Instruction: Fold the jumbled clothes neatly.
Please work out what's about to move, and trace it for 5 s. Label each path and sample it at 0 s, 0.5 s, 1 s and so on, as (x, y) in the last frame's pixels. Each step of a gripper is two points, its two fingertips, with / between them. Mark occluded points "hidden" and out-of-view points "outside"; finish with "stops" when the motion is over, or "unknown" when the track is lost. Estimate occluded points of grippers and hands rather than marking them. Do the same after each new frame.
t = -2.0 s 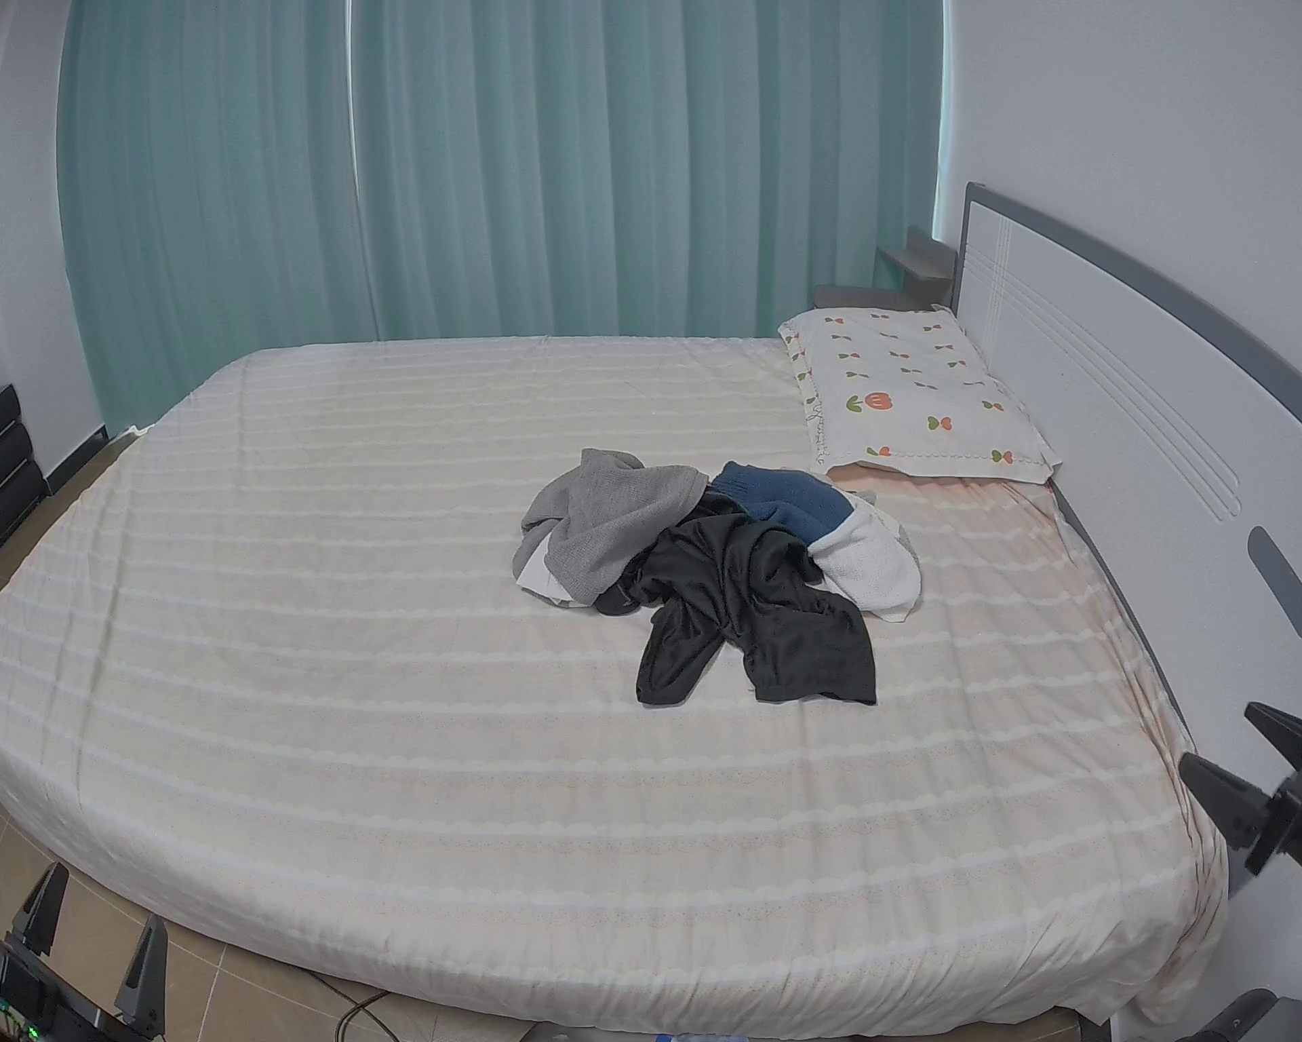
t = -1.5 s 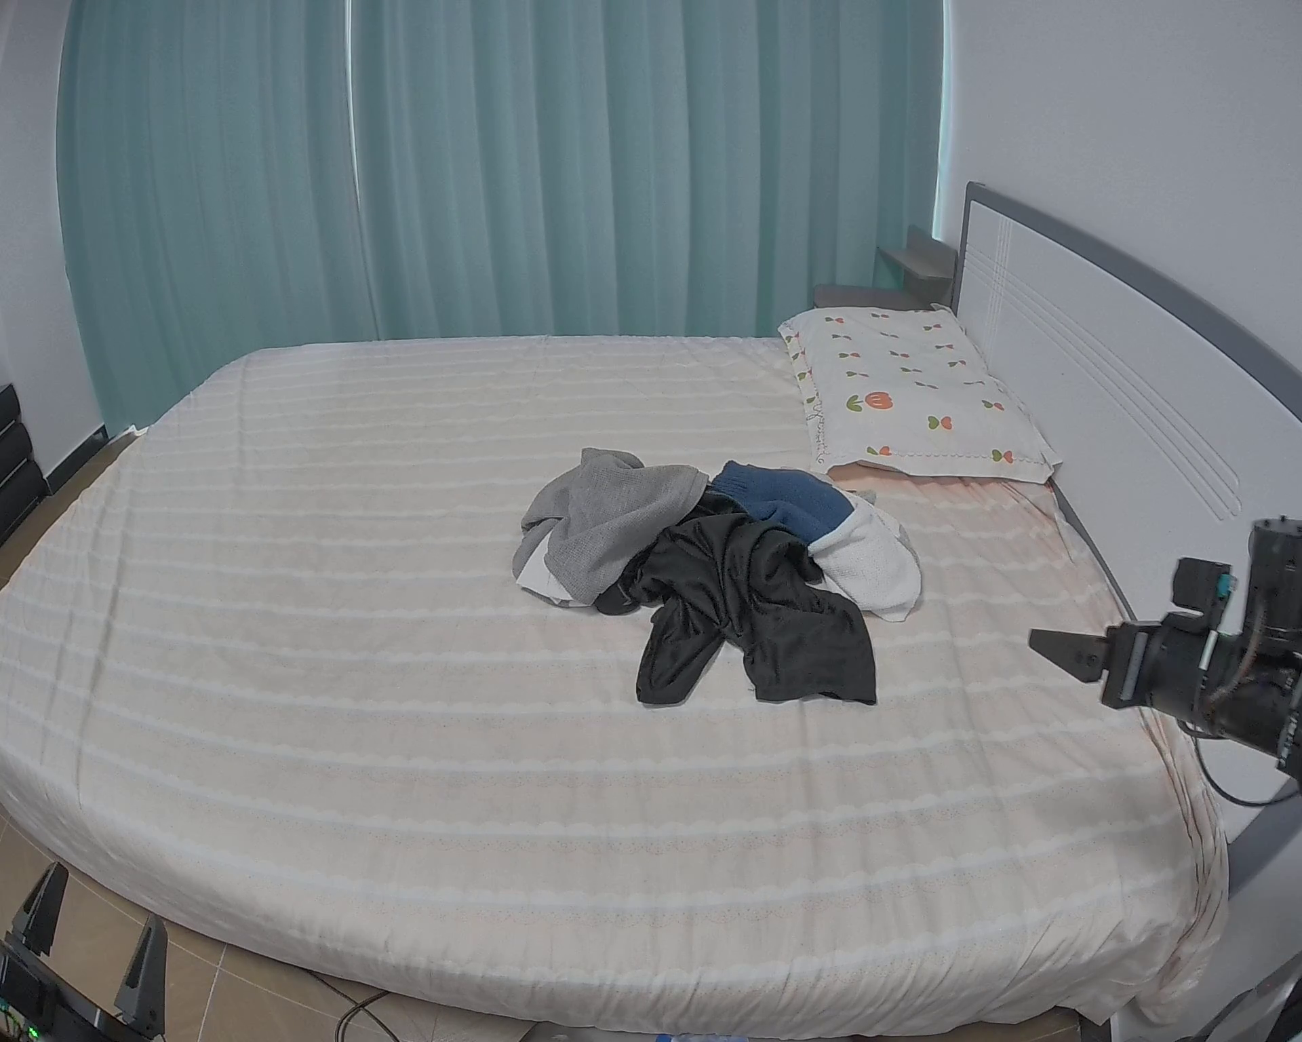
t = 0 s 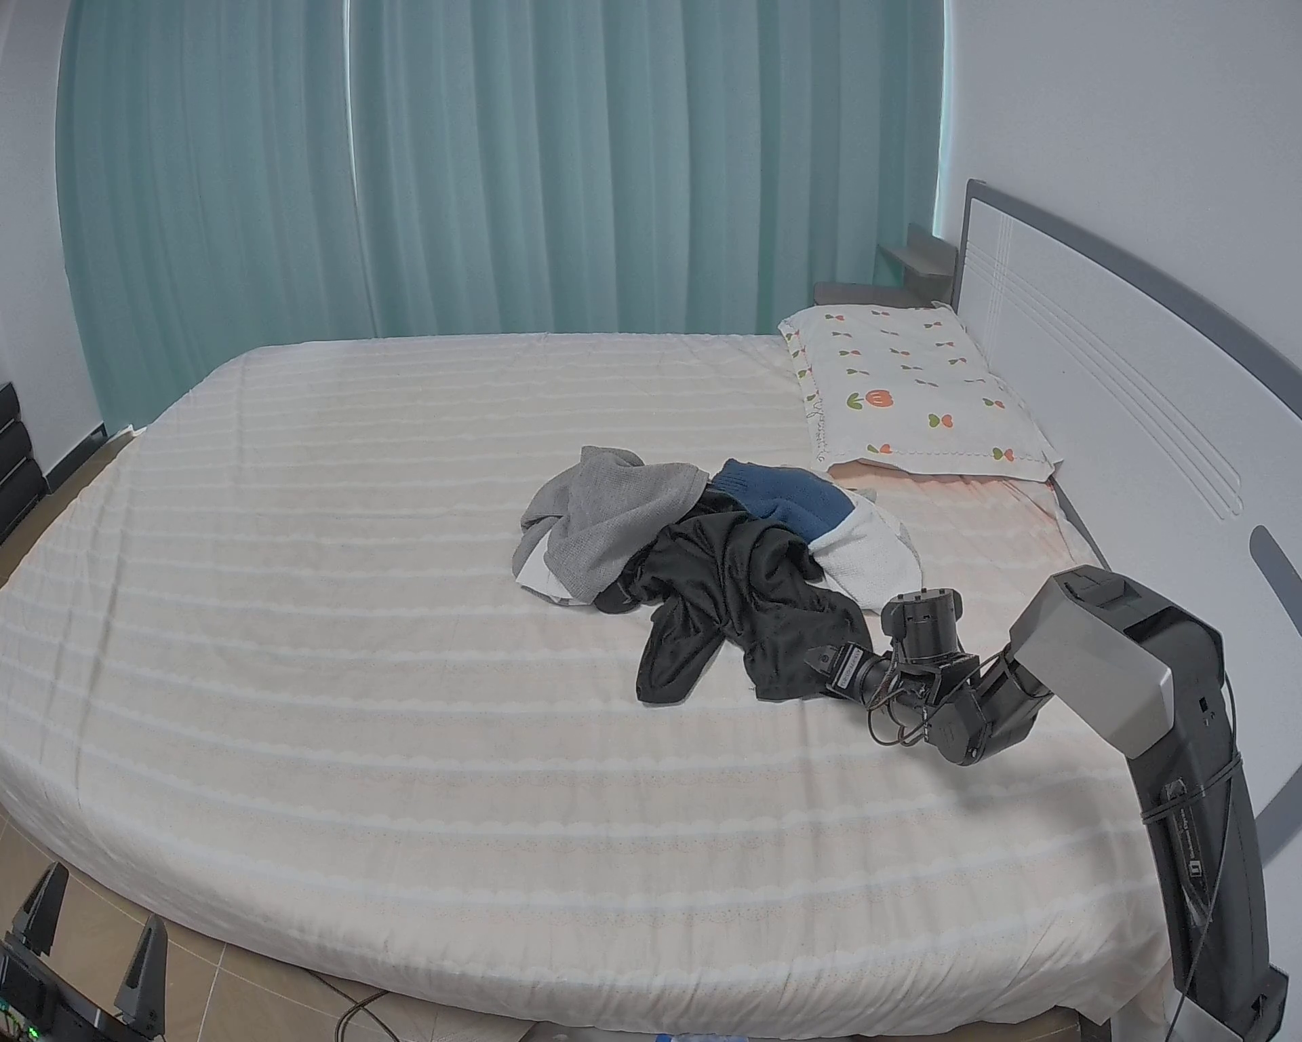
black T-shirt: (747, 606) (747, 606) (746, 607) (743, 610) (754, 626) (795, 671) (802, 676) (802, 678) (803, 675) (805, 669) (813, 666)
robot's left gripper: (65, 868)/(157, 919) (65, 868)/(157, 919) (65, 868)/(157, 919) (65, 868)/(157, 919) (65, 867)/(157, 919) (1, 800)/(78, 855) (91, 740)/(182, 798) (300, 701)/(403, 724) (529, 702)/(630, 692) (611, 735)/(705, 718) (615, 727)/(702, 698)
robot's right gripper: (814, 646)/(878, 679) (819, 651)/(872, 679) (839, 657)/(843, 659) (837, 650)/(840, 653) (851, 551)/(854, 554) (888, 487)/(889, 491) (893, 481)/(894, 485) (892, 484)/(893, 488) (897, 481)/(899, 484) (893, 463)/(894, 467) (941, 406)/(940, 410)

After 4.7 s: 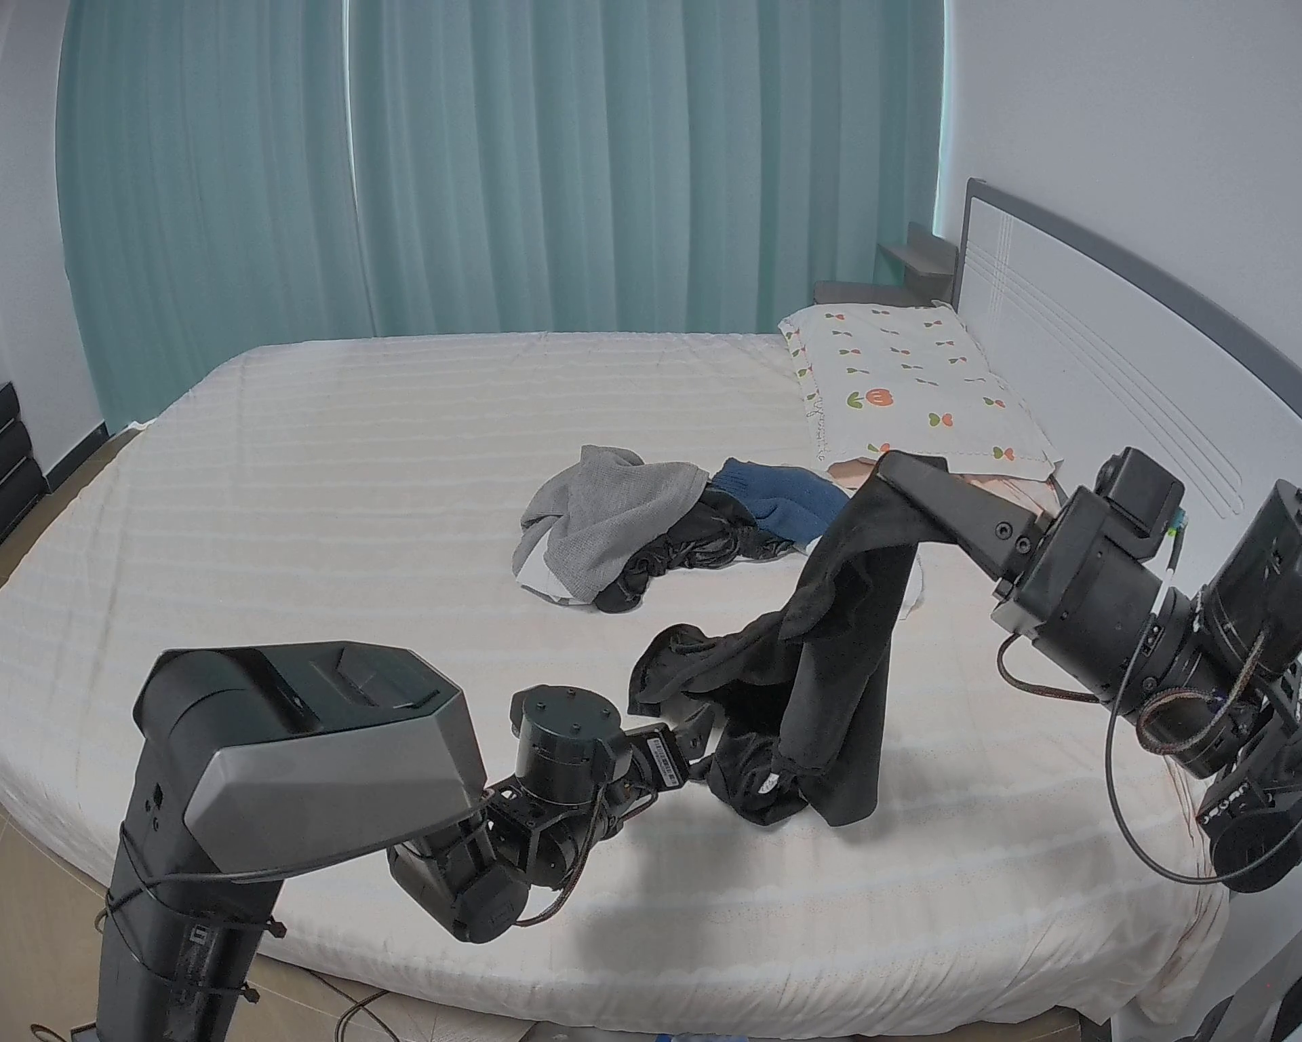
black T-shirt: (806, 666) (817, 666) (817, 675) (778, 701) (763, 648) (745, 677) (740, 683) (740, 678) (724, 680) stops
robot's left gripper: (613, 734)/(704, 712) (622, 728)/(707, 700) (618, 715)/(623, 713) (547, 672)/(551, 669) (470, 589)/(475, 585) (458, 601)/(462, 597) (486, 644)/(490, 640) (490, 638)/(493, 634) (468, 619)/(472, 615) (460, 610)/(463, 605) (437, 591)/(440, 587)
robot's right gripper: (900, 447)/(901, 451) (969, 383)/(967, 388) (948, 413)/(947, 418) (913, 460)/(914, 464) (967, 391)/(969, 396) (933, 415)/(935, 420) (896, 470)/(899, 474) (893, 474)/(896, 477) (885, 479)/(888, 483) (886, 480)/(890, 483) (895, 468)/(898, 472)

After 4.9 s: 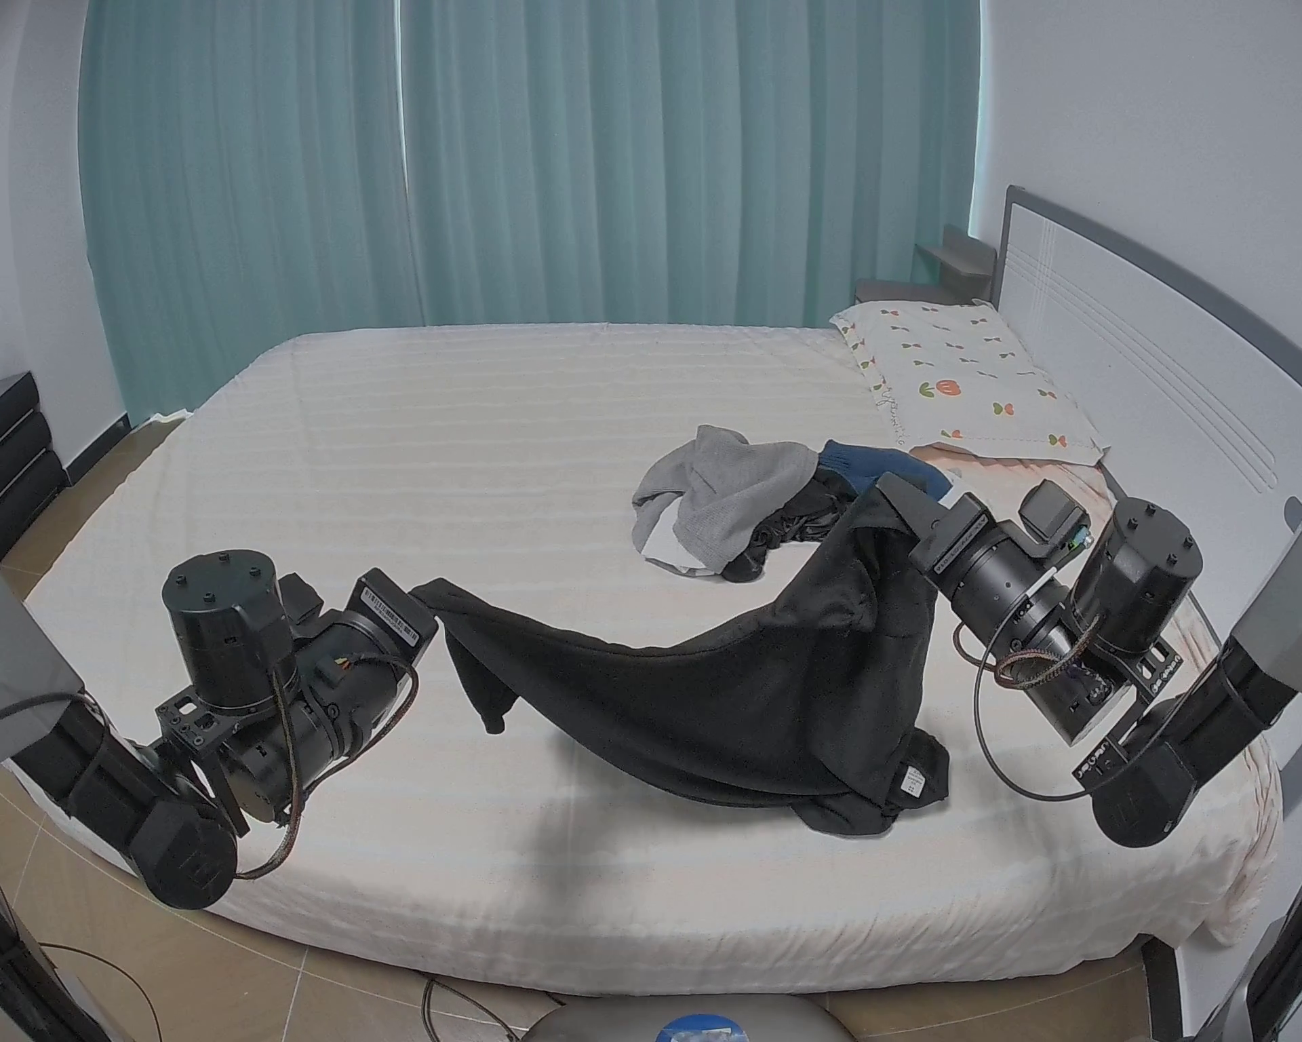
black T-shirt: (728, 686) (728, 676) (718, 672) (724, 671) (733, 670) (743, 670) (732, 639) (716, 616) (698, 652) (679, 689) (671, 725)
robot's left gripper: (441, 596)/(444, 591) (425, 579)/(427, 575) (419, 573)/(422, 568) (417, 573)/(420, 568) (419, 574)/(422, 569) (441, 591)/(444, 586) (435, 559)/(438, 554) (387, 472)/(390, 466) (427, 446)/(431, 440) (489, 484)/(492, 479) (515, 562)/(518, 559)
robot's right gripper: (893, 470)/(896, 474) (912, 456)/(915, 459) (904, 455)/(907, 459) (901, 450)/(904, 454) (902, 452)/(904, 456) (915, 434)/(917, 438) (973, 358)/(974, 362) (1048, 209)/(1049, 216) (961, 221)/(964, 226) (871, 332)/(875, 335) (825, 443)/(829, 445)

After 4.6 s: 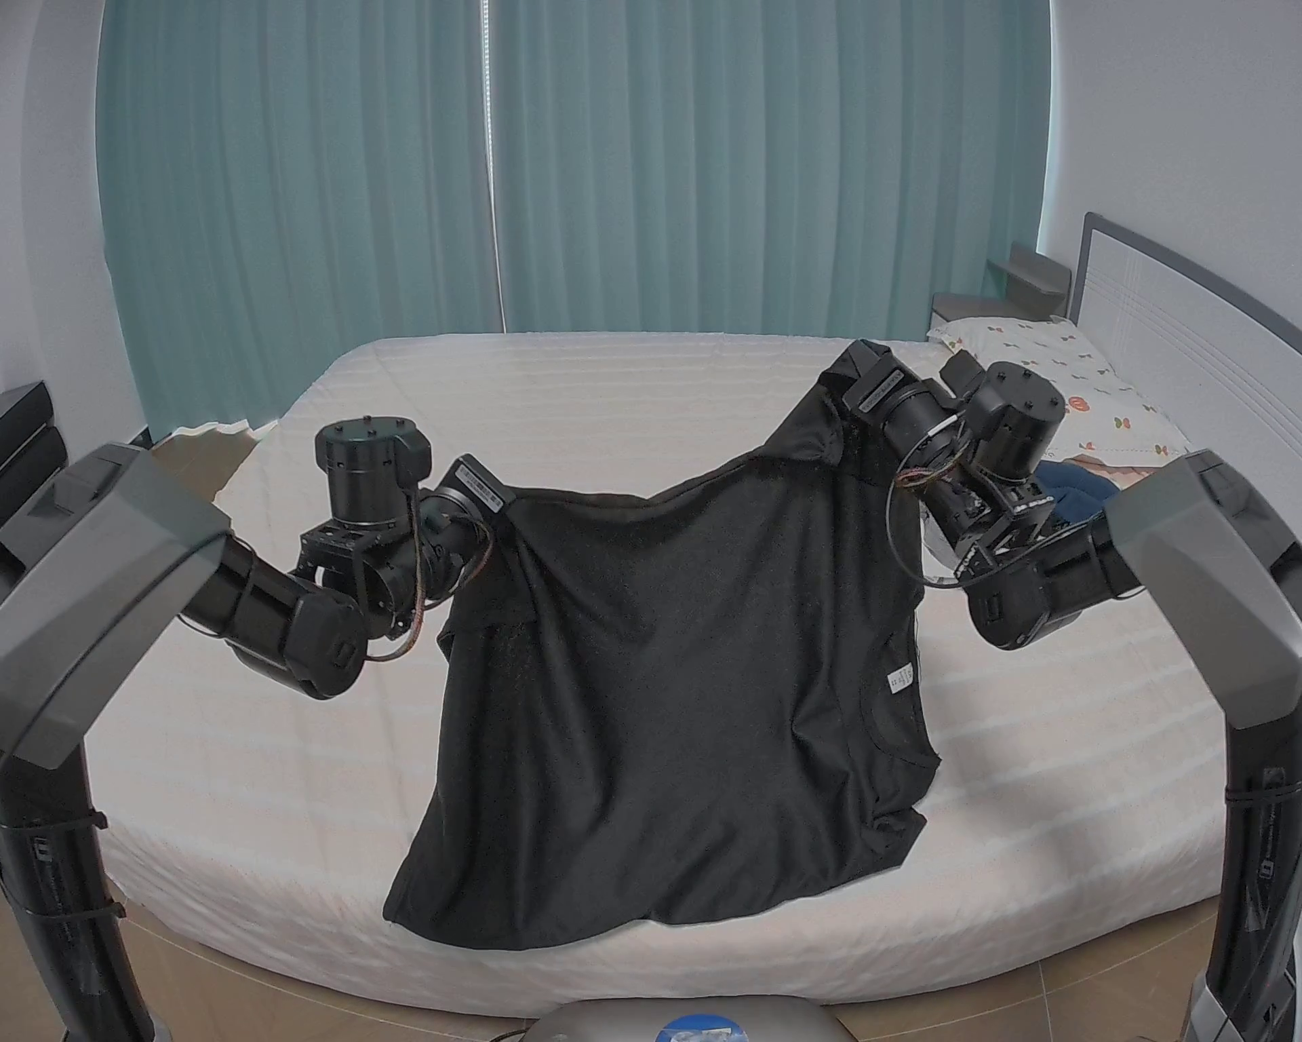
black T-shirt: (675, 696) (670, 732) (664, 767) (661, 784) (661, 788) (661, 790) (661, 790) (661, 790) (661, 790) (661, 790) (661, 747)
robot's left gripper: (495, 499)/(499, 495) (517, 575)/(520, 571) (470, 634)/(521, 571) (421, 661)/(469, 600) (433, 698)/(475, 629) (399, 685)/(435, 608) (387, 712)/(419, 635) (381, 725)/(414, 649) (382, 727)/(415, 650) (379, 722)/(411, 645) (379, 754)/(417, 682)
robot's right gripper: (863, 342)/(867, 345) (823, 460)/(830, 463) (812, 516)/(872, 549) (873, 528)/(927, 567) (877, 581)/(923, 627) (881, 614)/(918, 666) (870, 627)/(909, 676) (881, 667)/(883, 670) (913, 625)/(915, 628) (905, 610)/(938, 663) (905, 612)/(937, 668)

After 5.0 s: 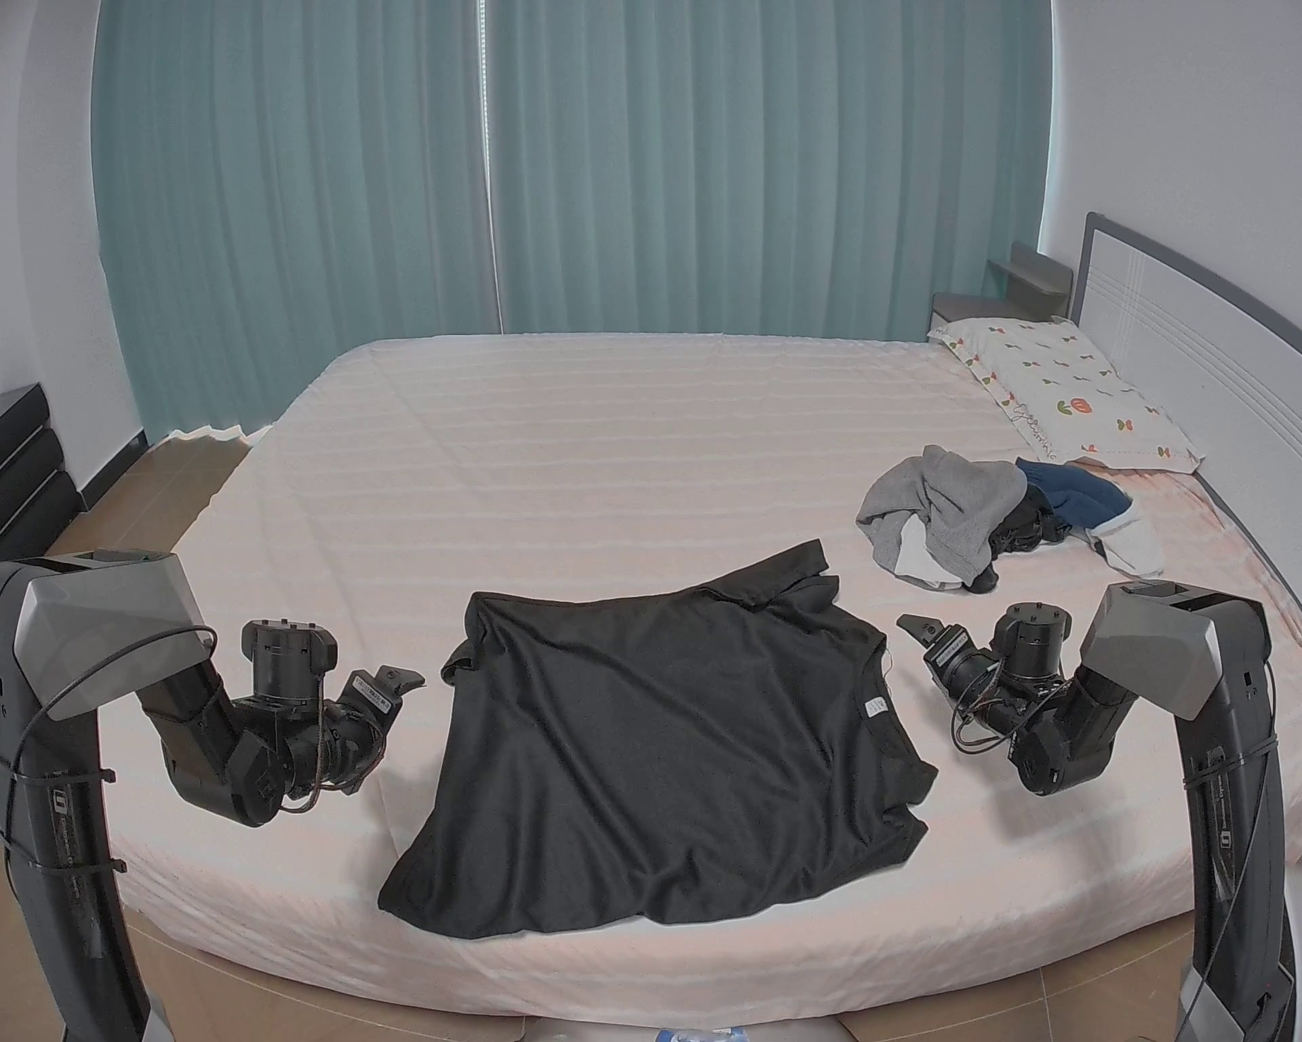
black T-shirt: (661, 747) (661, 730) (661, 712) (657, 711) (654, 709) (653, 705) (651, 701) (649, 685) stops
robot's left gripper: (379, 754)/(417, 682) (376, 828)/(446, 786) (383, 858)/(450, 827) (388, 841)/(393, 839) (328, 816)/(333, 815) (306, 769)/(311, 767) (307, 772)/(312, 770) (317, 784)/(321, 782) (325, 803)/(329, 802) stops
robot's right gripper: (905, 612)/(937, 668) (904, 614)/(936, 669) (904, 614)/(936, 669) (908, 617)/(944, 669) (901, 668)/(950, 716) (884, 711)/(937, 750) (892, 703)/(895, 705) (887, 631)/(889, 634) (876, 613)/(911, 664) (853, 715)/(894, 754) (837, 724)/(883, 760)

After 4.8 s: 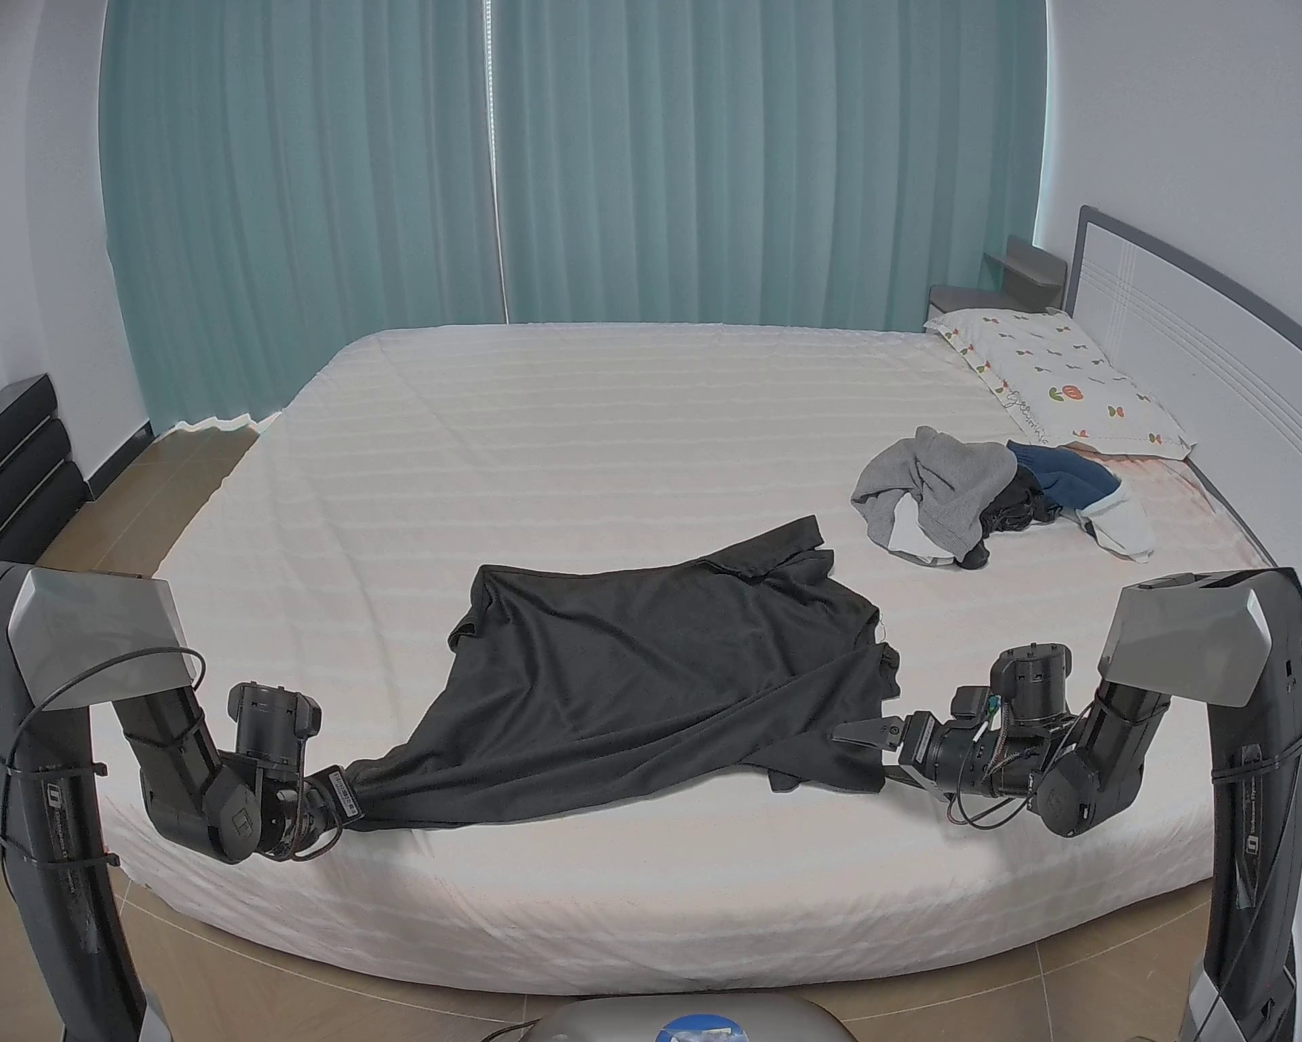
black T-shirt: (649, 682) (651, 685) (653, 688) (657, 693) (666, 707) (671, 719) (673, 725) (673, 725) (684, 726) (695, 738) (701, 757)
robot's left gripper: (326, 807)/(330, 805) (325, 804)/(329, 802) (324, 799)/(328, 798) (315, 782)/(319, 780) (298, 797)/(302, 796) (301, 835)/(311, 833) (282, 832)/(365, 810) (302, 804)/(381, 770) (323, 807)/(398, 766) (348, 801)/(415, 748) (374, 750)/(431, 685)
robot's right gripper: (840, 722)/(884, 759) (828, 728)/(883, 758) (852, 751)/(867, 757) (903, 763)/(906, 765) (960, 779)/(964, 779) (972, 814)/(975, 814) (926, 770)/(997, 782) (893, 696)/(945, 744) (891, 656)/(927, 717) (886, 668)/(923, 730) (886, 668)/(922, 729)

